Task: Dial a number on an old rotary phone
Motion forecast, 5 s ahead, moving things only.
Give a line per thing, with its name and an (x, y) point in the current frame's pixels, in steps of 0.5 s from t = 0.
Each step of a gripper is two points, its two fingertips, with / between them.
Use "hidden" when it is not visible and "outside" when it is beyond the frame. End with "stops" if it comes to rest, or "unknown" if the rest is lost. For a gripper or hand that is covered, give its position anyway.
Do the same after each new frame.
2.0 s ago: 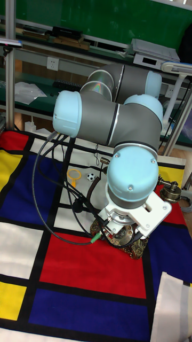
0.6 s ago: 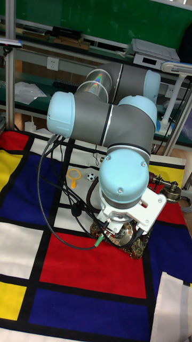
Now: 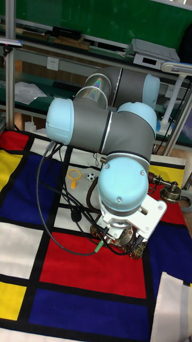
robot gripper: (117, 224)/(120, 226) (119, 227)/(122, 228) (122, 229)/(125, 231) (122, 232)/(125, 234) (122, 234)/(125, 236) (122, 236)/(125, 237) (122, 236)/(125, 238) (122, 236)/(125, 238) (122, 236)/(125, 238) (121, 236)/(125, 238) (120, 237)/(123, 239)

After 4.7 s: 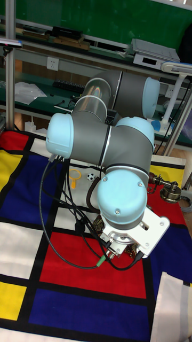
robot gripper: (121, 236)/(124, 238) (118, 238)/(122, 240) (117, 240)/(121, 242) (116, 241)/(119, 243) (114, 241)/(117, 243) stops

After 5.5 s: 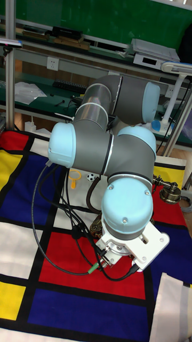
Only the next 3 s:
robot gripper: (114, 243)/(118, 245) (114, 243)/(118, 245) (114, 242)/(117, 244) (113, 242)/(117, 244) (115, 249)/(118, 252) (116, 257)/(119, 260) (117, 265)/(121, 267)

